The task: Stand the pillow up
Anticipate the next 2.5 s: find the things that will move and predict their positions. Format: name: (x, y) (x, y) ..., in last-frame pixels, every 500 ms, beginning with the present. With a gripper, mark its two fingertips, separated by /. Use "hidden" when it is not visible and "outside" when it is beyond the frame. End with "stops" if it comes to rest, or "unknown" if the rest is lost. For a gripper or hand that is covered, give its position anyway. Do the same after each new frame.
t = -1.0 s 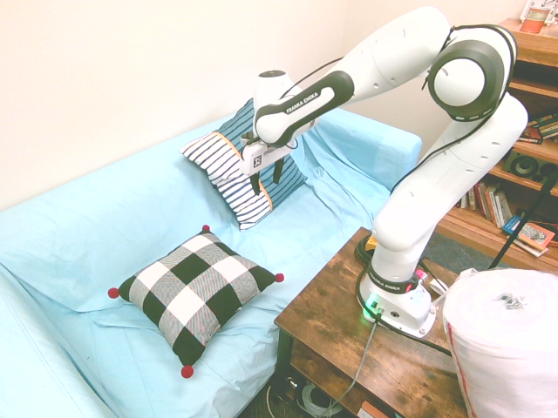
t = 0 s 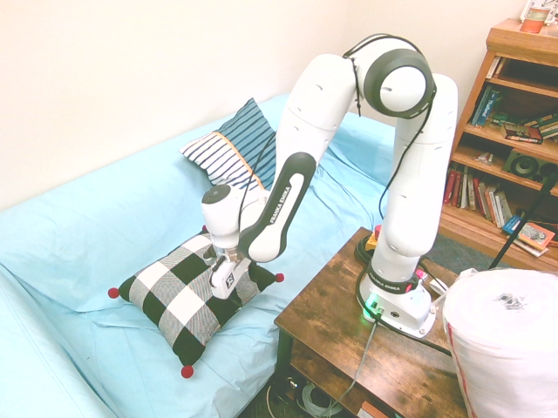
black and white checkered pillow: (195, 293) (194, 293) (183, 285) (160, 263) (140, 237) (137, 236)
robot gripper: (241, 307)/(257, 286) (233, 331)/(250, 308) (207, 320)/(222, 303) (169, 266)/(179, 260) (140, 220)/(163, 206) (158, 205)/(179, 191)

